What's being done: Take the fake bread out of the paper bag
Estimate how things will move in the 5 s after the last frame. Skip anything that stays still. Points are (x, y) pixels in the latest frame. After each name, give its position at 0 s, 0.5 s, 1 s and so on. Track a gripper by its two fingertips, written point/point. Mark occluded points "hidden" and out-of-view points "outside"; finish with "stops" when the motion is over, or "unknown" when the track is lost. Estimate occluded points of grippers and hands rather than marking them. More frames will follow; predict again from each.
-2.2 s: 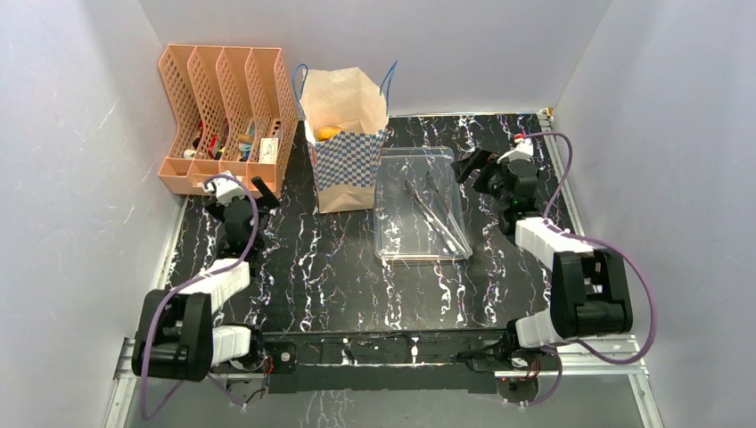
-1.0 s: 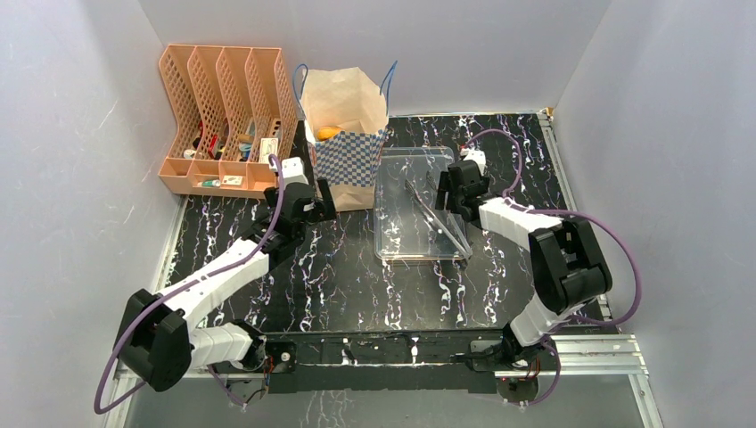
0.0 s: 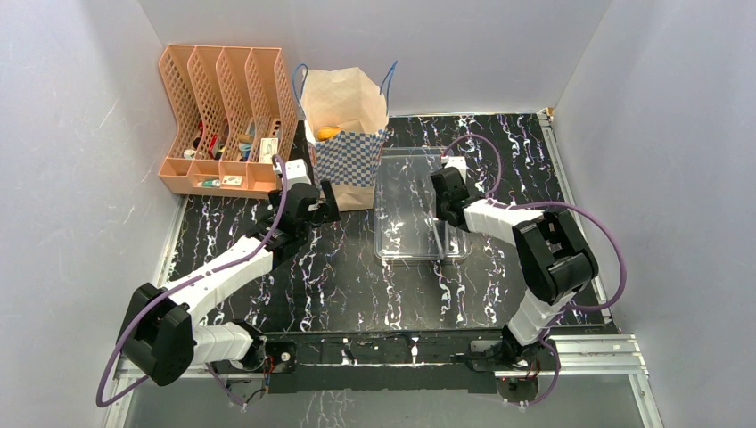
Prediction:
metal tongs: (433, 216) (421, 218) (398, 226) (384, 240) (383, 242) (382, 242) (383, 245) (387, 248) (391, 249) stops
robot's left gripper: (300, 209)/(332, 203) (336, 210)/(369, 209) (354, 220)/(389, 220) (348, 214)/(383, 209) (347, 217)/(376, 212) (359, 205)/(359, 205) (326, 203)/(326, 203) (324, 205)/(345, 197) (294, 163)/(327, 151) (255, 116)/(289, 100) (271, 109)/(303, 98)
robot's right gripper: (446, 208)/(446, 208) (431, 206)/(431, 206) (418, 223)/(418, 223) (410, 236)/(410, 236) (405, 233)/(405, 233) (399, 231)/(399, 231) (398, 215)/(398, 215) (405, 218)/(405, 218) (414, 226)/(414, 226) (411, 234)/(411, 234) (409, 235)/(410, 235)

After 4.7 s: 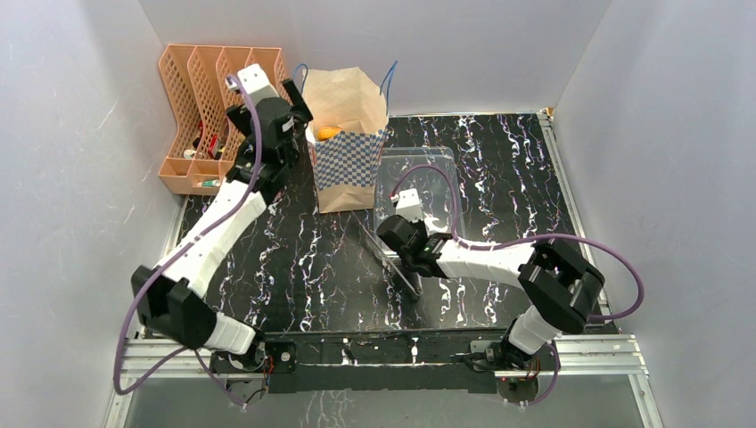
metal tongs: (392, 252) (392, 252) (392, 252) (392, 252) (392, 252) (391, 251) (391, 251) (396, 250) (406, 251) (422, 248) (443, 234)
orange fake bagel: (330, 134) (330, 134) (330, 134) (334, 131) (344, 126) (346, 117) (347, 110) (345, 105) (348, 105) (352, 110) (353, 117)
orange fake bagel: hidden hidden hidden hidden (338, 137) (334, 133) (334, 125) (329, 117) (331, 115) (334, 120) (334, 126)
robot's left gripper: (256, 115)/(290, 100) (271, 109)/(303, 98) (290, 112)/(314, 106) (307, 113)/(308, 113) (310, 110)/(310, 110) (311, 102)/(311, 102) (308, 96)/(308, 96) (307, 85)/(307, 85) (311, 67)/(311, 67) (320, 85)/(320, 85) (314, 91)/(314, 91)
robot's right gripper: (411, 234)/(411, 234) (409, 235)/(410, 235) (402, 236)/(416, 233) (396, 233)/(418, 228) (388, 254)/(414, 243) (386, 258)/(413, 245) (387, 260)/(407, 250) (390, 259)/(404, 253) (395, 258)/(408, 253) (410, 261)/(422, 259) (429, 254)/(442, 254)

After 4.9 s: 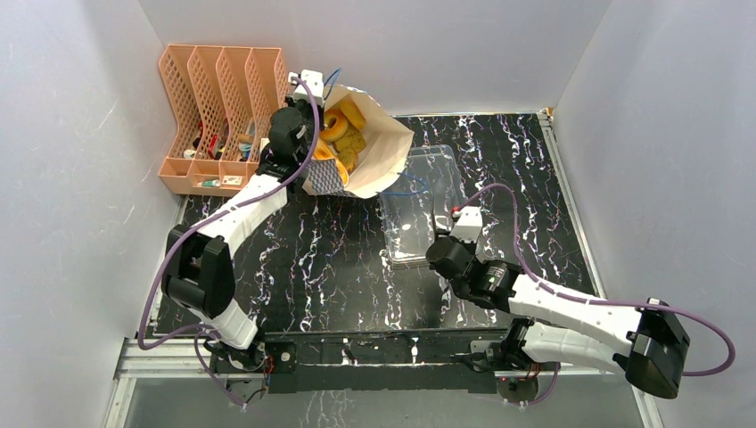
checkered paper bag: (351, 142) (354, 153) (356, 163) (358, 168) (358, 173) (357, 177) (354, 179) (352, 181) stops
metal tongs: (442, 238) (447, 215) (442, 197) (420, 208) (401, 221) (388, 217) (380, 204) (377, 199) (373, 194) (369, 191) (365, 189)
orange fake bagel: (352, 115) (356, 126) (358, 132) (360, 136) (361, 139) (360, 143) (359, 146) (359, 148) stops
orange fake bagel: (333, 124) (337, 136) (340, 142) (343, 146) (344, 150) (345, 153) (345, 156) stops
yellow fake bread slice: (348, 143) (350, 155) (350, 161) (350, 163) (350, 167) (349, 172) (348, 176) (347, 178) stops
long orange fake bread: (332, 161) (334, 166) (334, 171) (336, 175) (337, 179) (337, 184) (336, 187) stops
robot's left gripper: (314, 93)/(314, 93) (325, 102)/(325, 102) (340, 112)/(340, 112) (350, 116)/(350, 116) (354, 121)/(354, 121) (352, 127)/(352, 127) (353, 132)/(353, 132) (356, 134)/(356, 134) stops
robot's right gripper: (437, 249)/(450, 249) (439, 217)/(452, 218) (432, 204)/(446, 204) (413, 219)/(426, 217) (401, 239)/(413, 236) (382, 220)/(392, 220) (368, 211)/(377, 213) (363, 204)/(370, 207) (362, 197)/(368, 201) (357, 194)/(362, 199) (355, 192)/(361, 198)

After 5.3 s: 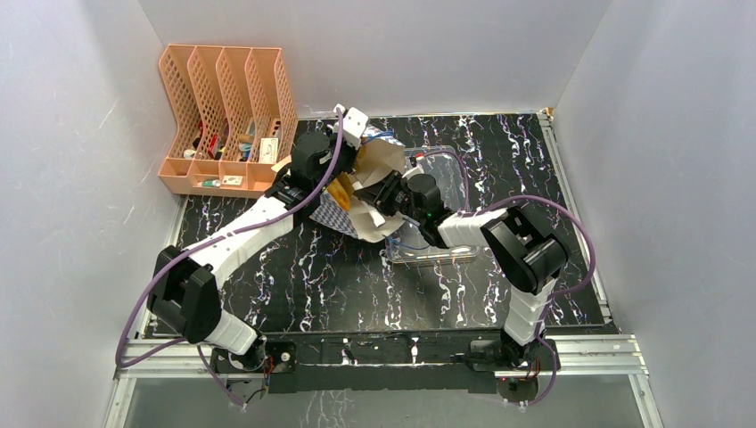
metal tongs: (364, 188) (369, 191) (384, 201) (410, 213) (444, 220) (458, 220) (444, 218) (444, 208) (443, 199) (442, 194) (444, 200)
orange fake bagel: (357, 154) (357, 154) (361, 154) (382, 160) (425, 162) (449, 163) (440, 174) (440, 168) (441, 161) stops
robot's left gripper: (360, 139)/(360, 139) (360, 137)/(360, 137) (358, 132)/(358, 132) (355, 128)/(355, 128) (351, 127)/(351, 127) (348, 132)/(348, 132) (348, 134)/(348, 134) stops
robot's right gripper: (356, 193)/(358, 194) (360, 195)/(363, 197) (378, 207)/(380, 209) (415, 225)/(418, 226) (449, 235)/(453, 236) (459, 228)/(463, 231) (444, 217)/(448, 220) (441, 207)/(445, 211) (440, 197)/(442, 201) (437, 191)/(444, 201) (443, 202)/(449, 210)

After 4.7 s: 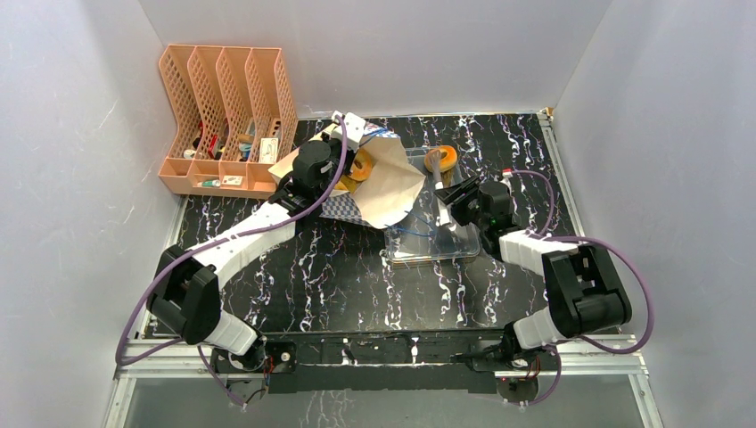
metal tongs: (441, 193) (446, 205) (457, 199) (450, 205) (436, 213) (405, 228) (387, 223) (383, 217) (379, 212) stops
robot's left gripper: (349, 138)/(349, 138) (350, 140)/(350, 140) (349, 144)/(349, 144) (350, 145)/(350, 145) (354, 140)/(354, 140) (358, 142)/(358, 142) (357, 143)/(357, 143) (357, 143)/(357, 143) (358, 145)/(358, 145) stops
robot's right gripper: (437, 191)/(444, 200) (443, 204)/(450, 211) (456, 205)/(462, 211) (449, 214)/(454, 218) (435, 223)/(440, 226) (401, 241)/(406, 243) (384, 227)/(388, 232) (380, 219)/(383, 227) (377, 213)/(378, 223) (377, 213)/(378, 224) (375, 206)/(376, 216)

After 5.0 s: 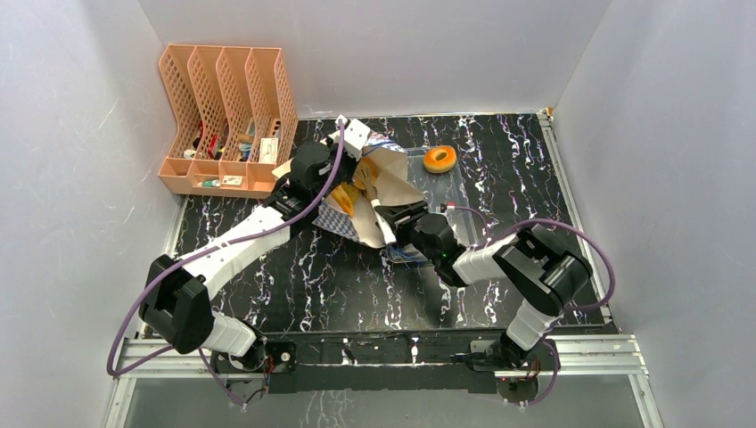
checkered paper bag: (353, 189) (351, 184) (349, 179) (342, 168) (342, 165) (346, 172) (346, 178) stops
metal tongs: (377, 207) (388, 210) (400, 213) (420, 217) (450, 215) (447, 208) (434, 201) (424, 195) (420, 192) (417, 194) (413, 196)
orange fake bagel: (364, 173) (369, 170) (374, 168) (390, 165) (427, 153) (436, 154) (429, 158) (419, 158) (414, 156) (412, 162) (412, 162)
robot's left gripper: (359, 149)/(359, 149) (359, 150)/(359, 150) (354, 146)/(354, 146) (351, 140)/(351, 140) (344, 132)/(344, 132) (342, 132)/(342, 132) (338, 131)/(338, 131) (336, 135)/(336, 135) stops
robot's right gripper: (377, 208)/(378, 219) (376, 207)/(376, 212) (380, 205)/(381, 210) (397, 220)/(399, 224) (432, 233)/(434, 236) (459, 224)/(462, 228) (442, 212)/(447, 216) (431, 204)/(435, 208) (419, 193)/(423, 198) stops

